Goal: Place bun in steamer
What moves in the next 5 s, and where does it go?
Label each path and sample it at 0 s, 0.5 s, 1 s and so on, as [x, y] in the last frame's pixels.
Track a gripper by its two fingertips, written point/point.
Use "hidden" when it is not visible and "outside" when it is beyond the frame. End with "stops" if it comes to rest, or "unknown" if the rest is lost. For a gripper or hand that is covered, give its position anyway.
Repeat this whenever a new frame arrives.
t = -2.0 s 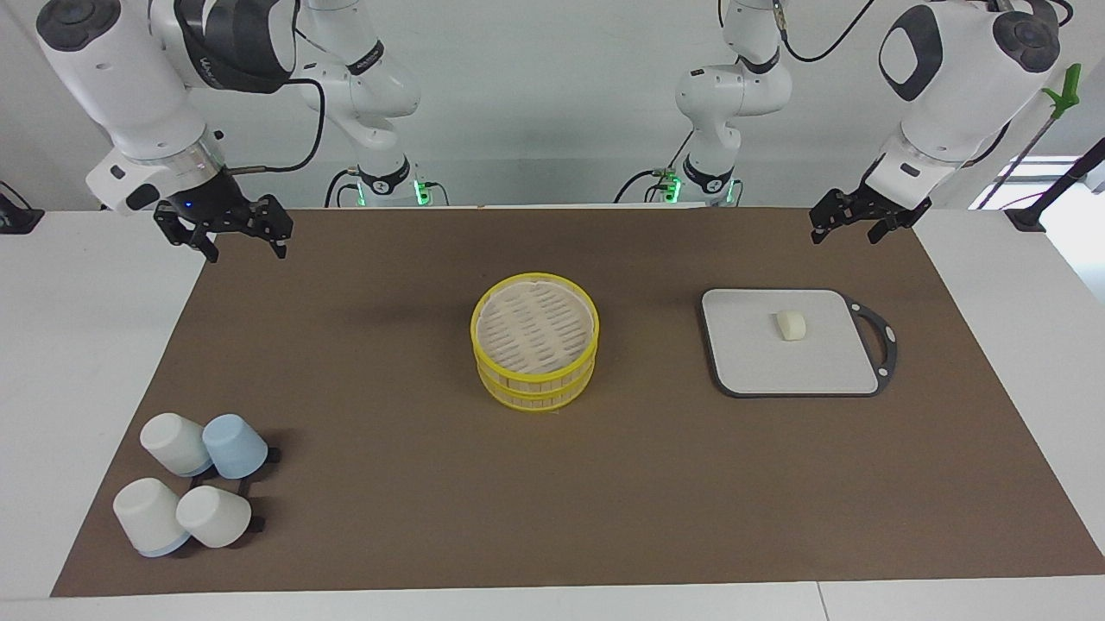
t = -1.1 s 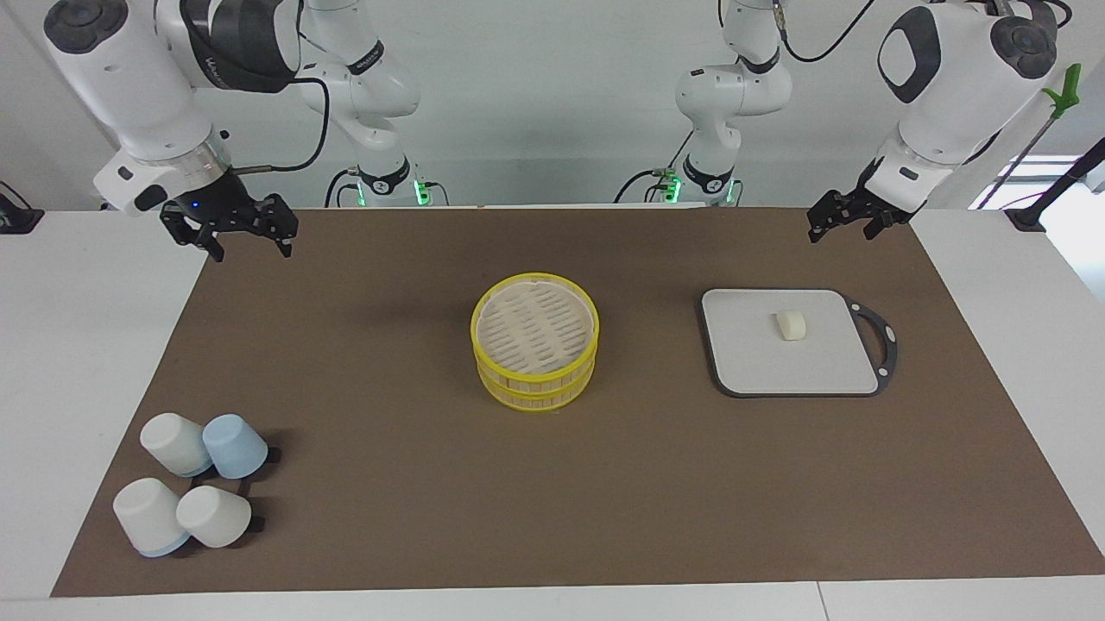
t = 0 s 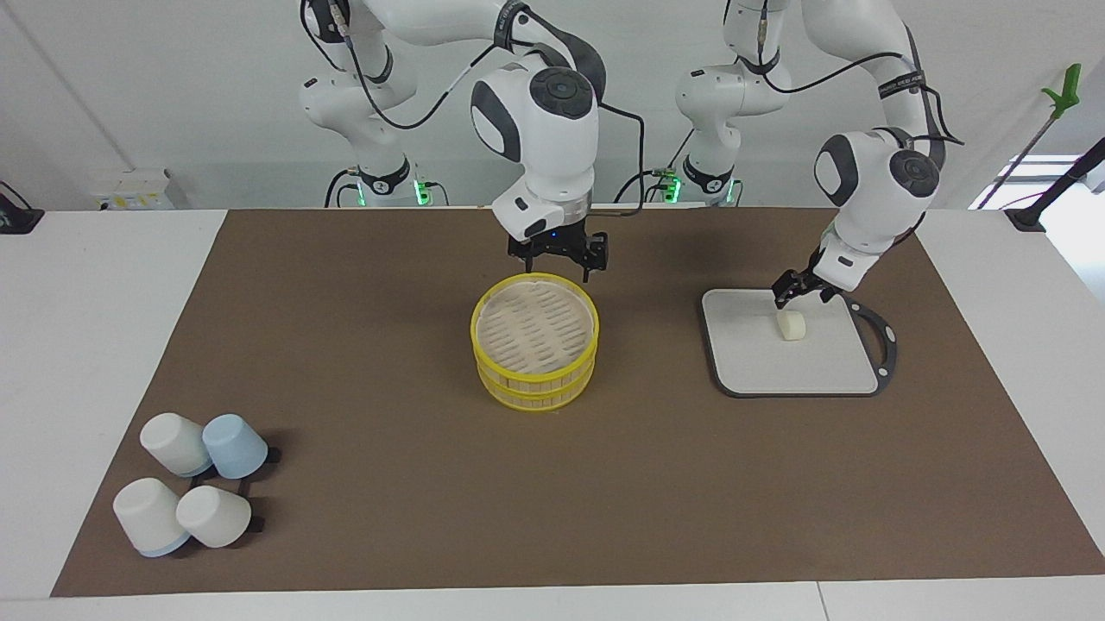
yellow-rimmed steamer lid: [535, 331] [535, 331] [535, 331] [535, 331] [535, 331] [535, 330] [510, 323] [430, 325] [329, 352] [268, 368] [259, 371]
small white bun: [791, 324] [791, 324] [791, 324] [793, 326] [793, 322] [796, 306] [791, 296] [727, 305] [624, 324] [554, 339] [536, 346]
robot's left gripper: [780, 308]/[822, 302] [779, 324]/[820, 317] [774, 326]/[812, 320] [782, 328]/[796, 326] [781, 325]/[794, 322] [783, 306]/[798, 302] [783, 298]/[797, 294] [717, 297]/[732, 293] [592, 323]/[608, 317] [539, 340]/[554, 335] [525, 349]/[540, 344]
robot's right gripper: [533, 273]/[585, 281] [556, 294]/[605, 301] [560, 308]/[608, 314] [562, 311]/[608, 317] [570, 319]/[613, 325] [583, 327]/[603, 330] [583, 316]/[588, 317] [465, 319]/[471, 319] [342, 346]/[348, 345] [343, 340]/[349, 340] [333, 344]/[338, 343]

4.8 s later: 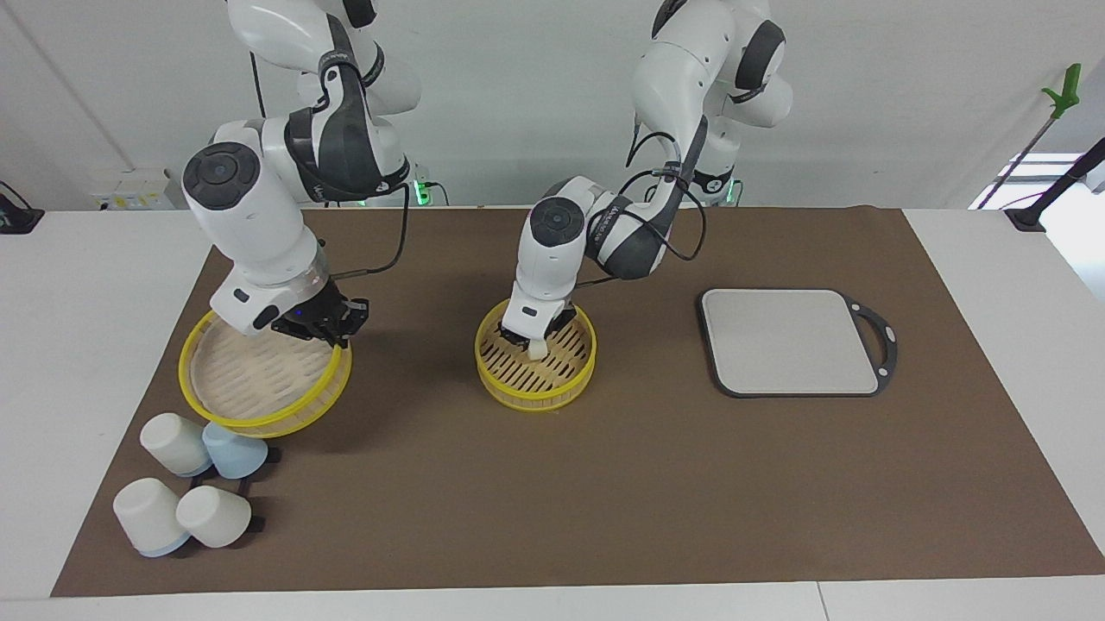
yellow-rimmed steamer lid: [264, 369] [251, 374] [261, 371] [304, 362] [417, 341] [530, 319] [537, 330] stops
robot's left gripper: [523, 347]/[538, 342] [519, 346]/[539, 340] [511, 346]/[552, 329] [564, 319]/[607, 295] [718, 310]/[760, 284] [848, 250]/[895, 239] [838, 238]/[888, 232] [835, 230]/[885, 223] [832, 227]/[884, 222] [828, 229]/[880, 226] [823, 229]/[876, 227]
robot's right gripper: [337, 345]/[343, 344] [323, 350]/[329, 349] [325, 350]/[330, 349] [373, 346]/[379, 346] [533, 309]/[538, 310] [599, 327]/[604, 328] [596, 341]/[601, 342] [592, 345]/[597, 346] [593, 342]/[597, 343] [585, 335]/[607, 340] [476, 327]/[533, 327]

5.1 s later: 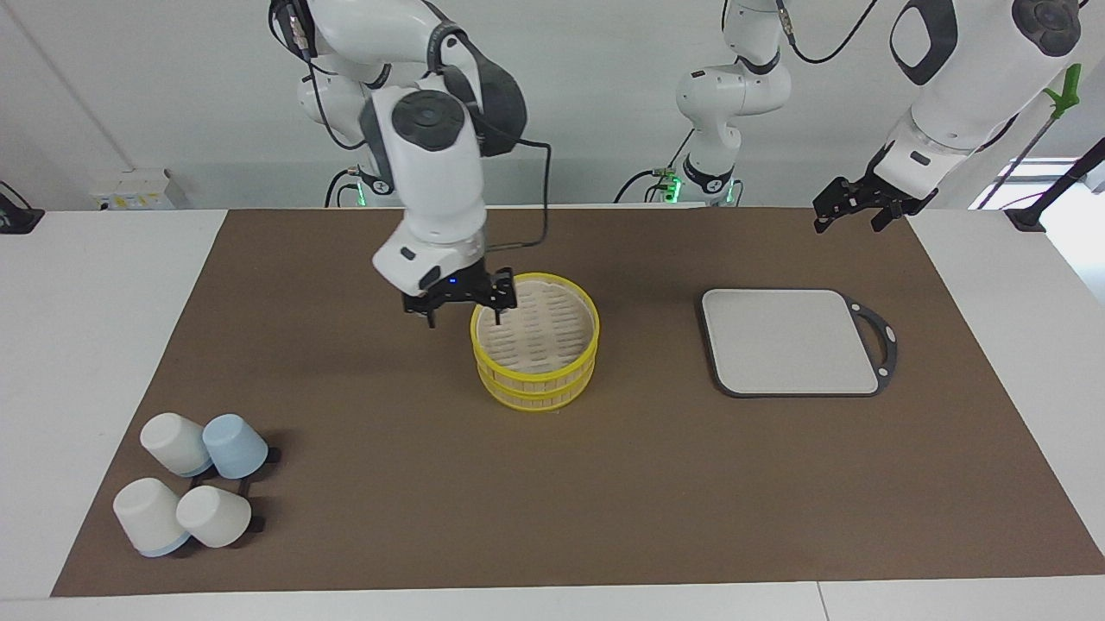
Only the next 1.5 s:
robot's right gripper: [436, 324]/[495, 322] [277, 292]/[341, 289] [251, 262]/[311, 261] [228, 256]/[289, 256]

